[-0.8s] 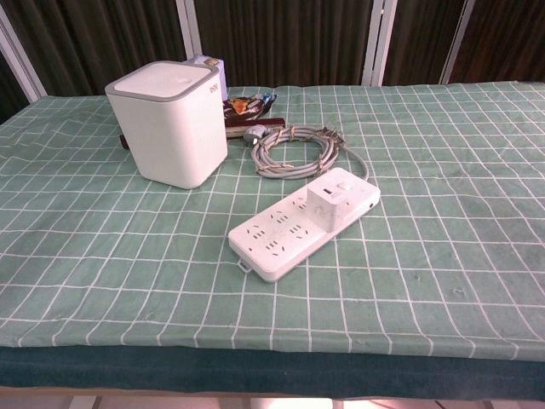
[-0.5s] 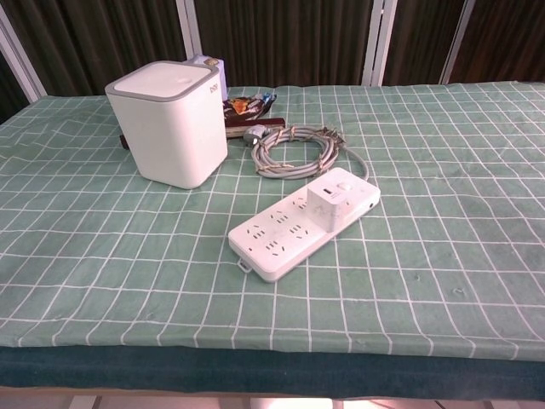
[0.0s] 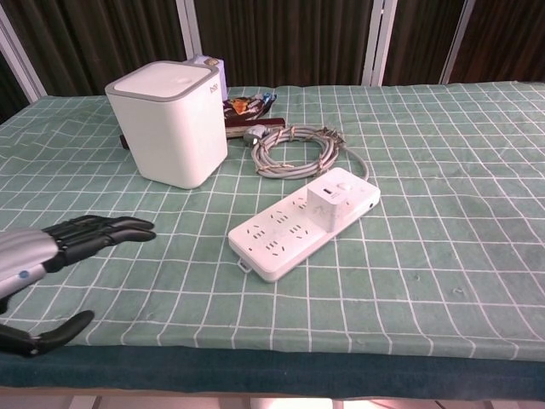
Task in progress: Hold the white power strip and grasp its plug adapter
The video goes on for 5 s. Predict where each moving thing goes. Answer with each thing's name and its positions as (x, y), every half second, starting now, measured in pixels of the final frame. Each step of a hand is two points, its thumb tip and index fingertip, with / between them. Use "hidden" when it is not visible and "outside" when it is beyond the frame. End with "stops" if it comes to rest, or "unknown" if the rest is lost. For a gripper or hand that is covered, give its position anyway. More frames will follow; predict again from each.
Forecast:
left robot hand: (92, 314)/(155, 235) (190, 268)/(247, 226) (219, 276)/(272, 237) (238, 283)/(288, 246) (240, 285)/(289, 250) (235, 284)/(285, 249) (233, 284)/(284, 249) stops
right robot hand: outside outside outside outside (441, 228)/(364, 129) (377, 244)/(304, 164) (346, 240)/(288, 176) (336, 237)/(293, 192) (332, 232)/(296, 196) stops

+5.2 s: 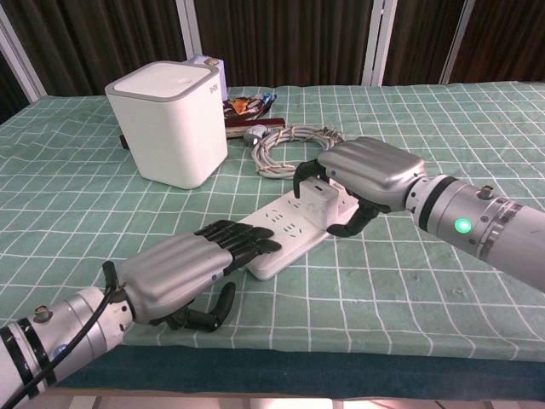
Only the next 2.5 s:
white plug adapter: (319, 203) (324, 193) (369, 173) (439, 173) (463, 213) (473, 228)
left robot hand: (231, 284)/(280, 247) (233, 285)/(283, 247) (223, 254)/(275, 212) (184, 208)/(237, 155) (130, 207)/(177, 147) outside
right robot hand: (328, 229)/(298, 197) (332, 221)/(302, 186) (379, 201)/(345, 166) (466, 188)/(415, 149) (522, 203)/(447, 144) outside

